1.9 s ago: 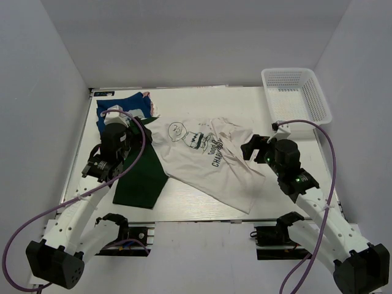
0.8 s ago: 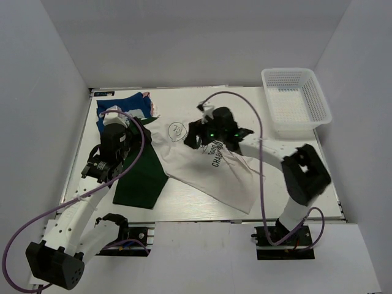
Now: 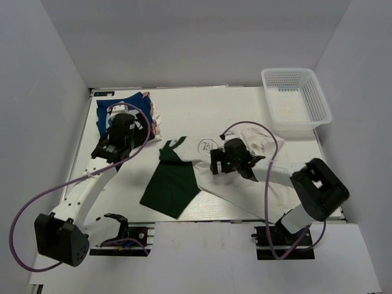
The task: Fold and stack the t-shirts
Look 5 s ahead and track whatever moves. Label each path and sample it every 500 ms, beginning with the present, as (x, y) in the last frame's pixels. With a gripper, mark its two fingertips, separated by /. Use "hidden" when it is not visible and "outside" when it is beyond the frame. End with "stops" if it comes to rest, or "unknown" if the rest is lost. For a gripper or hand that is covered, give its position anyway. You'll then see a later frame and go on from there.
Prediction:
stack of folded t-shirts with blue top: (128, 119) (128, 119) (128, 119) (128, 116) (123, 104) (121, 99) (121, 100) (121, 100) (119, 99) (115, 98) (110, 97)
robot's left gripper: (131, 139)/(151, 130) (119, 116)/(139, 106) (116, 117)/(136, 117) (118, 114)/(136, 117) (114, 92)/(131, 98) (113, 87)/(129, 94) (114, 74)/(132, 78) (161, 99)/(174, 102) (157, 102)/(173, 103) (145, 103)/(162, 103) (137, 102)/(154, 102)
robot's right gripper: (211, 168)/(227, 164) (214, 170)/(230, 165) (213, 176)/(228, 169) (209, 170)/(224, 162) (207, 161)/(223, 154) (204, 154)/(220, 148) (205, 156)/(221, 150) (209, 156)/(225, 150) (212, 162)/(229, 157) stops

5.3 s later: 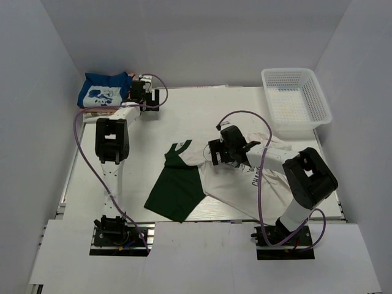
white t-shirt with green sleeves: (228, 178) (228, 178) (221, 171) (202, 153) (200, 146) (200, 145) (200, 145) (201, 143) (200, 141) (188, 136) (170, 140)
robot's left gripper: (141, 103)/(158, 105) (171, 115)/(188, 118) (174, 157)/(191, 160) (152, 175)/(171, 169) (142, 207)/(160, 195) (151, 199)/(152, 198) (152, 192)/(152, 192) (148, 190)/(148, 190) (147, 161)/(147, 161) (119, 109)/(119, 109) (8, 73)/(8, 73)
robot's right gripper: (213, 159)/(230, 154) (223, 147)/(241, 148) (239, 172)/(257, 175) (203, 136)/(219, 139) (210, 128)/(228, 131) (236, 154)/(255, 159) (252, 165)/(271, 171) (249, 163)/(264, 169) (256, 154)/(256, 154) (278, 109)/(278, 109) (333, 98)/(333, 98)

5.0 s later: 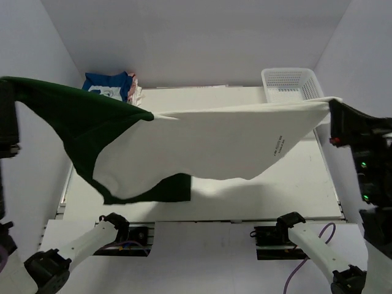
white t-shirt with green sleeves: (170, 138) (176, 171) (196, 172) (199, 162) (199, 162) (199, 153) (198, 143) stops
robot's left gripper: (8, 73)/(8, 73) (59, 39)/(59, 39) (149, 68)/(158, 66) (144, 97)/(164, 96) (145, 130)/(165, 127) (149, 132)/(167, 129) (153, 111)/(170, 109) (143, 115)/(163, 109) (143, 188)/(161, 178) (147, 217)/(163, 205) (158, 214)/(158, 214)
robot's right gripper: (333, 98)/(333, 98) (313, 97)/(313, 97) (253, 116)/(254, 117) (237, 114)/(254, 118) (238, 141)/(255, 144) (234, 138)/(251, 140) (228, 119)/(244, 121) (235, 115)/(253, 117) (244, 131)/(262, 136) (244, 133)/(262, 139) (250, 139)/(267, 146)

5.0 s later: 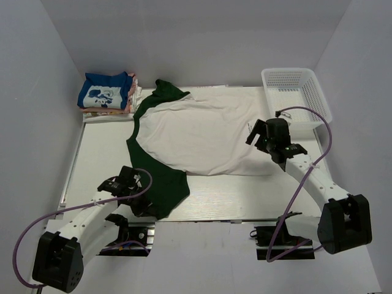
white t-shirt with green sleeves: (198, 141) (198, 139) (198, 137) (198, 134) (197, 129) (197, 124) (197, 120) (197, 120) (197, 123) (195, 144) (194, 158)
robot's left gripper: (158, 214)/(158, 214) (164, 194)/(164, 194) (165, 193)/(165, 193) (168, 169)/(168, 169) (164, 131)/(164, 131) (151, 108)/(151, 108) (144, 101)/(159, 94) (147, 113)/(162, 104) (148, 146)/(163, 137) (141, 181)/(155, 168) (147, 175)/(160, 162)
robot's right gripper: (249, 137)/(266, 145) (260, 169)/(277, 178) (259, 170)/(272, 177) (262, 169)/(262, 169) (256, 145)/(256, 145) (255, 127)/(255, 127) (247, 117)/(257, 121) (231, 122)/(248, 127) (226, 136)/(242, 139) (230, 163)/(247, 165) (229, 162)/(247, 161)

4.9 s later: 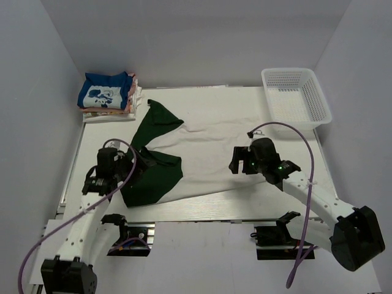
robot's left gripper: (143, 176)/(156, 163) (154, 163)/(169, 152) (153, 162)/(169, 152) (153, 160)/(169, 151) (161, 141)/(176, 132) (149, 111)/(166, 103) (143, 105)/(157, 99) (152, 97)/(152, 97) (152, 105)/(152, 105) (152, 102)/(152, 102) (150, 108)/(150, 108)
robot's right gripper: (230, 166)/(247, 165) (230, 156)/(248, 156) (233, 152)/(251, 153) (234, 152)/(253, 152) (238, 148)/(257, 150) (239, 141)/(259, 144) (241, 135)/(260, 139) (241, 131)/(260, 135) (237, 113)/(254, 117) (240, 117)/(255, 120) (246, 119)/(247, 119)

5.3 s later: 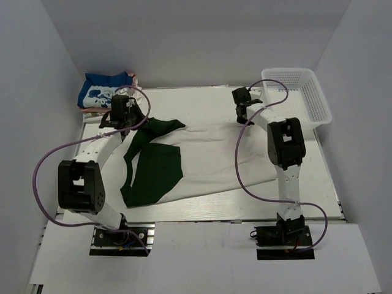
white t-shirt with green sleeves: (195, 160) (196, 166) (196, 170) (195, 172) (195, 172) (202, 158) (202, 148) (200, 143) stops
robot's left gripper: (149, 119)/(149, 119) (142, 141)/(142, 141) (144, 164)/(144, 164) (141, 193)/(156, 181) (149, 175)/(163, 164) (161, 147)/(173, 136) (163, 132)/(175, 121) (176, 100)/(187, 93) (187, 90)/(198, 84) (191, 90)/(202, 85) (185, 75)/(199, 75)
robot's right gripper: (248, 122)/(248, 122) (252, 125)/(252, 125) (253, 131)/(253, 131) (248, 147)/(267, 152) (239, 137)/(257, 140) (247, 151)/(264, 157) (266, 157)/(284, 167) (232, 154)/(249, 157) (202, 186)/(216, 182) (198, 185)/(212, 178) (208, 173)/(224, 169)

